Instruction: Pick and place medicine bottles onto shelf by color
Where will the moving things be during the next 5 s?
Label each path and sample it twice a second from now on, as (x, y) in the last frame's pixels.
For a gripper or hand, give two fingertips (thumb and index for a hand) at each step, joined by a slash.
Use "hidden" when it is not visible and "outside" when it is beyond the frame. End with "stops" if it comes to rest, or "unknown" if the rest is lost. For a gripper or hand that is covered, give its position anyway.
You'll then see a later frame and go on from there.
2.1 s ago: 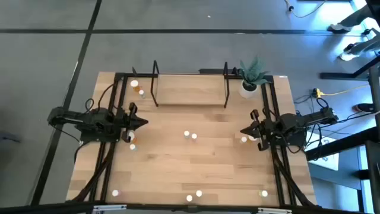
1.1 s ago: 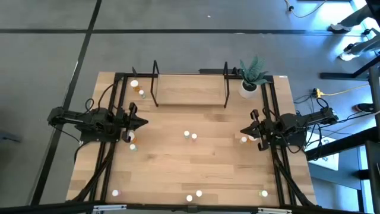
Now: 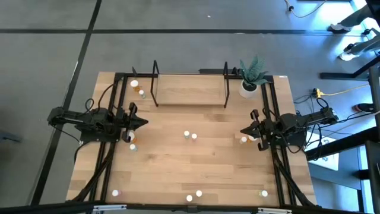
robot's left gripper: (148, 122)/(148, 122) (148, 122)/(148, 122) (142, 116)/(142, 116) (155, 113)/(155, 113) (158, 124)/(158, 124) (149, 131)/(149, 131) (149, 130)/(149, 130) (150, 127)/(150, 127) (149, 127)/(149, 127) (138, 129)/(138, 129) (136, 130)/(139, 131)
robot's right gripper: (241, 131)/(240, 131) (241, 131)/(240, 131) (241, 131)/(240, 131) (243, 123)/(243, 123) (246, 117)/(246, 116) (236, 121)/(236, 120) (236, 130)/(236, 130) stops

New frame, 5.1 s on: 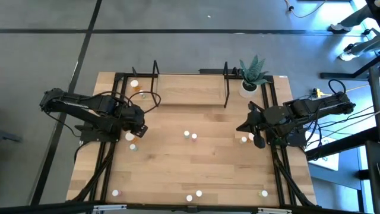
robot's left gripper: (136, 130)/(139, 132) (132, 128)/(138, 134) (132, 127)/(138, 134) (127, 127)/(136, 136) (126, 132)/(135, 140) (127, 133)/(136, 141) (126, 132)/(135, 140) (127, 132)/(134, 140) (128, 133)/(134, 139) (129, 134)/(133, 139) (136, 130)/(141, 136)

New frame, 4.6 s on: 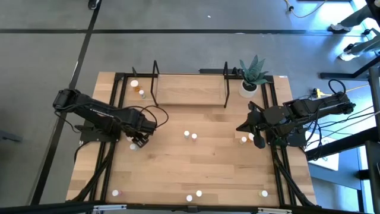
robot's left gripper: (130, 134)/(135, 139) (140, 128)/(144, 133) (153, 124)/(156, 130) (162, 126)/(165, 132) (163, 123)/(166, 130) (163, 123)/(166, 130) (161, 121)/(165, 131) (163, 122)/(166, 132) (163, 123)/(166, 130) (163, 120)/(165, 126) (168, 101)/(170, 108)

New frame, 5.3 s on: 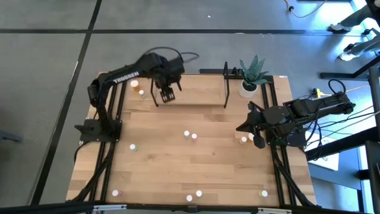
human hand: outside outside (139, 206)/(157, 203) (141, 199)/(159, 196) (141, 192)/(159, 189) (139, 190)/(157, 186) stops
robot's left gripper: (165, 87)/(167, 93) (165, 77)/(166, 83) (169, 79)/(170, 86) (168, 76)/(169, 82) stops
robot's right gripper: (236, 130)/(236, 130) (236, 130)/(236, 130) (235, 124)/(235, 124) (238, 101)/(239, 100) (236, 102)/(237, 102) stops

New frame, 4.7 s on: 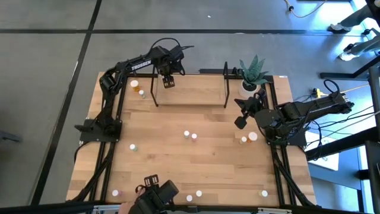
robot's left gripper: (167, 74)/(168, 81) (167, 75)/(168, 81) (166, 74)/(168, 81) (166, 73)/(168, 81) (162, 71)/(165, 81) (166, 82)/(169, 93) (166, 113)/(167, 125) (155, 123)/(157, 137) (149, 123)/(151, 137) stops
robot's right gripper: (235, 100)/(235, 100) (235, 100)/(235, 100) (235, 100)/(235, 100) (235, 100)/(235, 100) (234, 100)/(235, 100) (230, 111)/(230, 111) (227, 123)/(227, 123) (220, 132)/(220, 132) (205, 135)/(205, 135) (202, 136)/(202, 135) (200, 142)/(200, 133)

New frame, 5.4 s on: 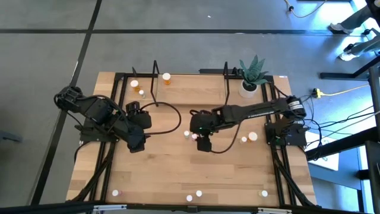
robot's left gripper: (148, 122)/(150, 136) (148, 122)/(150, 136) (148, 122)/(150, 136) (148, 122)/(150, 136) (148, 122)/(150, 136) (148, 122)/(150, 136) (148, 122)/(150, 136) (148, 122)/(150, 136) (149, 121)/(151, 135) (152, 105)/(157, 117) (151, 92)/(157, 103)
robot's right gripper: (196, 140)/(196, 130) (195, 140)/(196, 131) (193, 140)/(194, 131) (193, 139)/(194, 130) (193, 141)/(195, 132) (193, 140)/(195, 132) (194, 139)/(194, 134) (191, 137)/(192, 133) (184, 119)/(185, 114) (187, 92)/(188, 87) (202, 77)/(204, 74)

